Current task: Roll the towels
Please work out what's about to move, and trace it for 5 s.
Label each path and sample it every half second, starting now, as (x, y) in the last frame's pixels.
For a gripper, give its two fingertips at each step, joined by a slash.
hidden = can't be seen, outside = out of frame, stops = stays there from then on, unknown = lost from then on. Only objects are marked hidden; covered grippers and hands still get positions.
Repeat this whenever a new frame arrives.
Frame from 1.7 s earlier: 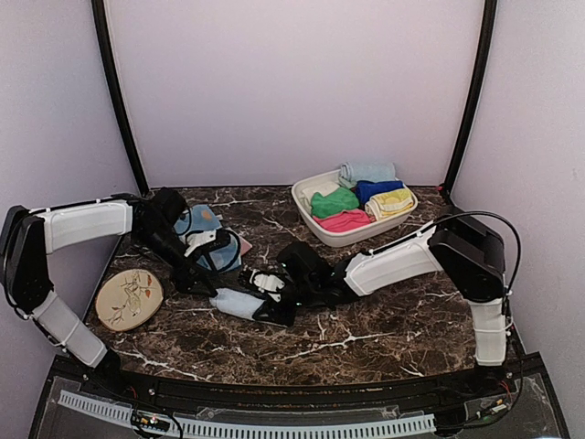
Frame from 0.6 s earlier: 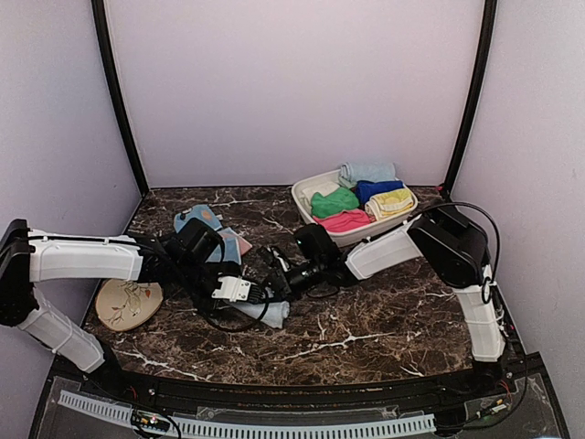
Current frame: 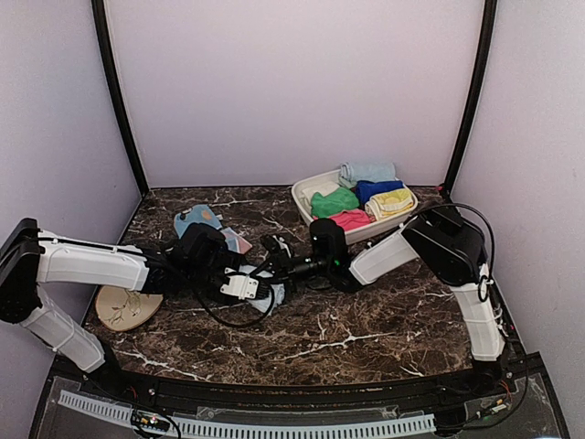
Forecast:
light blue rolled towel: (257, 287) (262, 246) (269, 212) (281, 209) (278, 207) (269, 204) (272, 192) (281, 185) (286, 194) stops
white basket of towels: (354, 209) (354, 209) (354, 209) (354, 209) (353, 209) (335, 211) (304, 217) (303, 222) stops
robot's left gripper: (247, 262)/(241, 291) (250, 269)/(249, 278) (262, 200)/(265, 208) (278, 207)/(281, 214) (269, 210)/(272, 217) (258, 207)/(262, 214) (257, 179)/(260, 186) (271, 186)/(272, 193) (281, 178)/(283, 198) (267, 170)/(268, 202) (235, 169)/(242, 195)
robot's right gripper: (247, 282)/(250, 287) (259, 269)/(263, 276) (360, 178)/(389, 184) (391, 204)/(419, 208) (402, 182)/(423, 191) (381, 196)/(398, 204) (343, 228)/(361, 233) (348, 235)/(368, 240) (355, 215)/(378, 221) (363, 209)/(386, 215) (348, 219)/(374, 220)

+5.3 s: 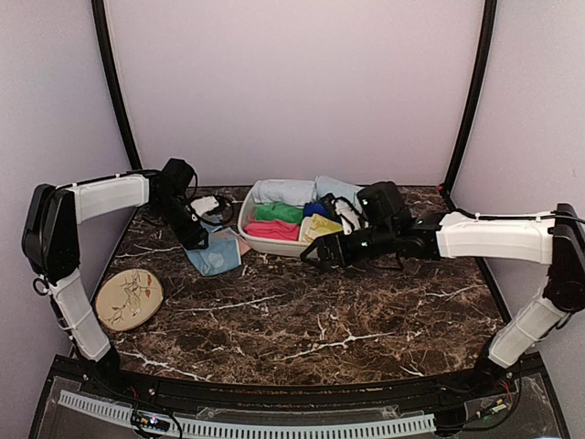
blue polka dot towel: (210, 241) (214, 236) (218, 230) (222, 269) (230, 325) (230, 327) (230, 327) (230, 327) (230, 325) (254, 312) (274, 315)
robot's left gripper: (196, 231)/(207, 246) (213, 252)/(213, 252) (208, 224)/(208, 225) (214, 293)/(213, 299) (209, 272)/(211, 286) (240, 259)/(242, 265) (245, 258)/(245, 259) (247, 265)/(257, 276) (250, 275)/(251, 276) (286, 253)/(286, 254) (301, 264)/(301, 265)
robot's right gripper: (302, 258)/(329, 249) (270, 278)/(293, 269) (281, 254)/(305, 245) (308, 246)/(341, 237) (297, 270)/(322, 258) (310, 277)/(330, 268) (313, 272)/(332, 264) (321, 274)/(339, 267) (323, 274)/(342, 268) (329, 268)/(355, 254) (334, 292)/(350, 266)

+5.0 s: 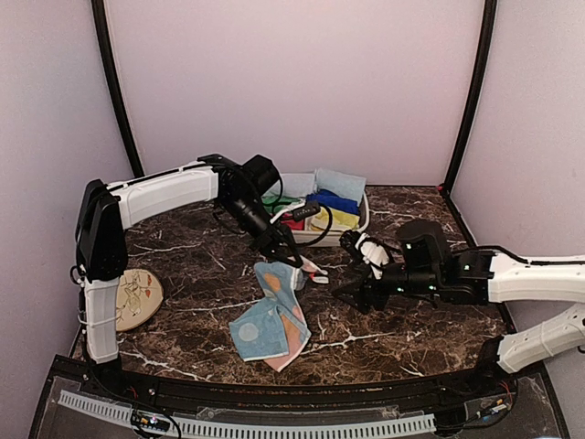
blue polka dot towel: (275, 316) (275, 316) (274, 316) (273, 314) (272, 312) (295, 302) (298, 309) (303, 304) (313, 279) (315, 307) (314, 302)
robot's left gripper: (301, 265)/(300, 266) (299, 267)/(299, 268) (301, 264)/(301, 264) (300, 258)/(300, 259) (301, 255)/(300, 255) (271, 260)/(268, 280) (261, 341)/(248, 366) (271, 346)/(268, 356) (236, 291)/(236, 292) (192, 308)/(192, 334) (243, 248)/(242, 281)
robot's right gripper: (333, 294)/(347, 268) (316, 284)/(328, 261) (311, 267)/(311, 266) (315, 266)/(322, 254) (313, 267)/(318, 259) (338, 236)/(339, 236) (358, 259)/(358, 258) (365, 255)/(366, 255) (381, 247)/(382, 246) stops

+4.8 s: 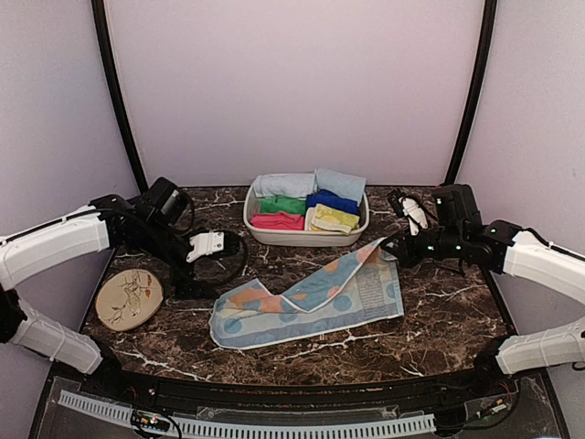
blue polka dot towel: (314, 302) (314, 302) (314, 302) (306, 293) (295, 275) (286, 275) (279, 307) (283, 309) (283, 294) (283, 305) (283, 312)
robot's left gripper: (219, 258)/(218, 297) (248, 273)/(251, 292) (250, 279)/(253, 293) (251, 272)/(251, 273) (223, 224)/(223, 225) (171, 220)/(171, 221) (177, 264)/(177, 265) (194, 265)/(195, 266) (199, 247)/(199, 248) (195, 258)/(195, 259) (187, 279)/(188, 280)
robot's right gripper: (382, 244)/(382, 244) (382, 244)/(383, 244) (383, 247)/(384, 246) (383, 248)/(384, 248) (386, 241)/(386, 241) (404, 228)/(405, 228) (393, 253)/(394, 253) (373, 272)/(374, 272) (374, 260)/(375, 260) (379, 277)/(380, 277) (384, 309)/(384, 309)

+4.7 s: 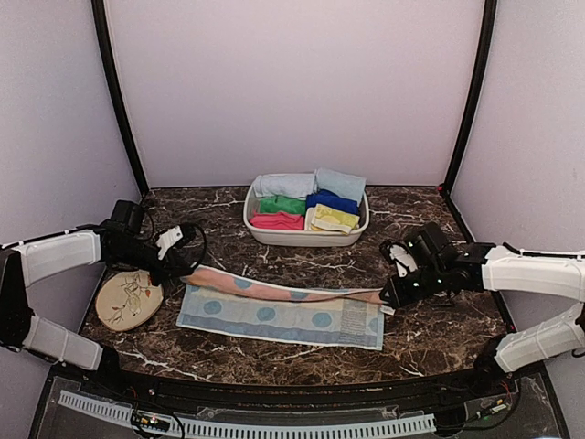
blue polka dot towel: (282, 311) (283, 313) (284, 315) (285, 316) (285, 318) (285, 318) (285, 318) (283, 314) (281, 308) (267, 307) (278, 304)
robot's left gripper: (191, 270)/(191, 271) (185, 283)/(186, 285) (177, 276)/(182, 295) (179, 270)/(182, 284) (199, 287)/(201, 297) (191, 277)/(197, 299) (197, 275)/(203, 302) (196, 293)/(201, 315) (198, 257)/(204, 281) (196, 232)/(204, 257) (196, 264)/(200, 288)
robot's right gripper: (382, 295)/(382, 295) (382, 320)/(383, 320) (373, 327)/(390, 321) (378, 320)/(393, 315) (351, 303)/(382, 294) (363, 274)/(388, 271) (360, 295)/(372, 291) (371, 316)/(376, 314) (357, 337)/(360, 336) (317, 358)/(321, 356) (363, 325)/(368, 324)

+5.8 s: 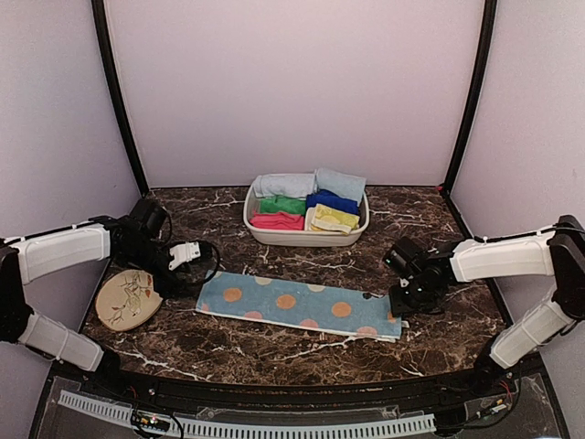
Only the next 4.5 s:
blue polka dot towel: (298, 306) (301, 305) (320, 302) (315, 300) (298, 300) (285, 298) (276, 298) stops
robot's left gripper: (189, 271)/(194, 294) (188, 272)/(193, 294) (190, 277)/(194, 297) (187, 273)/(191, 293) (183, 274)/(188, 293) (181, 275)/(186, 294) (181, 276)/(185, 296) (181, 276)/(185, 295) (200, 277)/(203, 294) (245, 299)/(245, 311)
robot's right gripper: (393, 309)/(411, 306) (386, 307)/(389, 307) (415, 291)/(416, 291) (378, 272)/(379, 272) (306, 279)/(307, 279) (263, 277)/(264, 277) (247, 283)/(248, 283) (221, 281)/(235, 285) (280, 265)/(282, 265) (304, 290)/(304, 289)

